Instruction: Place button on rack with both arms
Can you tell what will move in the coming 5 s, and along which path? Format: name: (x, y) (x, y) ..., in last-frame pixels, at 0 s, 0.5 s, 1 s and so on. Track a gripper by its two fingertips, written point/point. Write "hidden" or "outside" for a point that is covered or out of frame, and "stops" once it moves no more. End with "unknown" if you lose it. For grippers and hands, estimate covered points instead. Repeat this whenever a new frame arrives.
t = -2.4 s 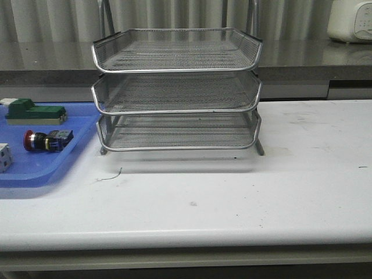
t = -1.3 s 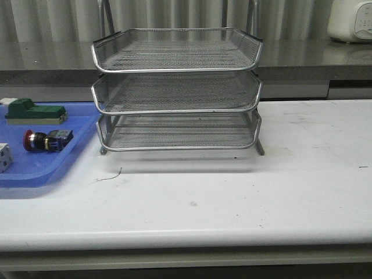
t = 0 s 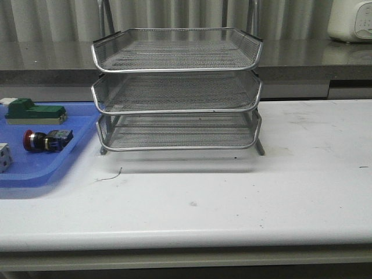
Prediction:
silver wire mesh tray: (177, 91) (177, 91) (177, 91) (177, 91) (176, 91) (174, 92) (174, 110) (175, 121) stops
robot's right gripper: outside outside (281, 91)/(304, 105) (248, 90)/(262, 104) (243, 92)/(252, 101) (245, 100)/(248, 104) (263, 127)/(267, 131) (273, 144)/(279, 149) (276, 102)/(295, 121) outside outside

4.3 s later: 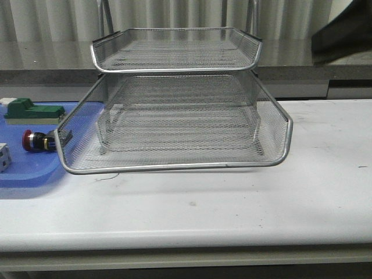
red push button switch: (48, 141) (48, 141) (48, 141) (48, 141) (48, 141) (48, 141) (48, 141) (48, 141) (48, 141) (38, 135) (9, 94)
robot's left gripper: outside outside outside outside outside outside outside/(15, 122) (32, 140)/(47, 154) (48, 144)/(60, 156) (53, 148)/(59, 154) (6, 97)/(16, 101)
robot's right gripper: (317, 42)/(319, 44) outside outside outside stops

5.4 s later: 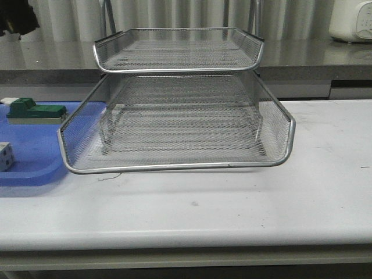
red push button switch: (11, 24) (92, 64) (167, 102) (164, 120) stops
robot's left gripper: (9, 31)/(20, 34) (139, 42)/(149, 45) (179, 104)/(190, 111) (176, 111)/(193, 124) (174, 76)/(184, 80) (73, 43)/(74, 43) outside outside stops
robot's right gripper: outside outside outside outside outside outside outside outside outside outside (262, 86)/(262, 86)

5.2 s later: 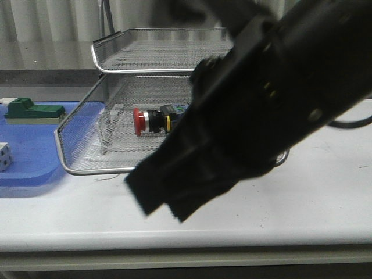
red push button switch: (164, 120) (166, 111) (167, 102) (168, 94) (169, 90) stops
silver wire mesh tray: (175, 121) (175, 113) (176, 105) (176, 99) (177, 94) stops
robot's right gripper: (168, 178)/(168, 178) (142, 212)/(142, 212) (154, 183)/(154, 183) (160, 136)/(160, 136) (166, 143)/(166, 143) (275, 47)/(275, 47) outside outside stops

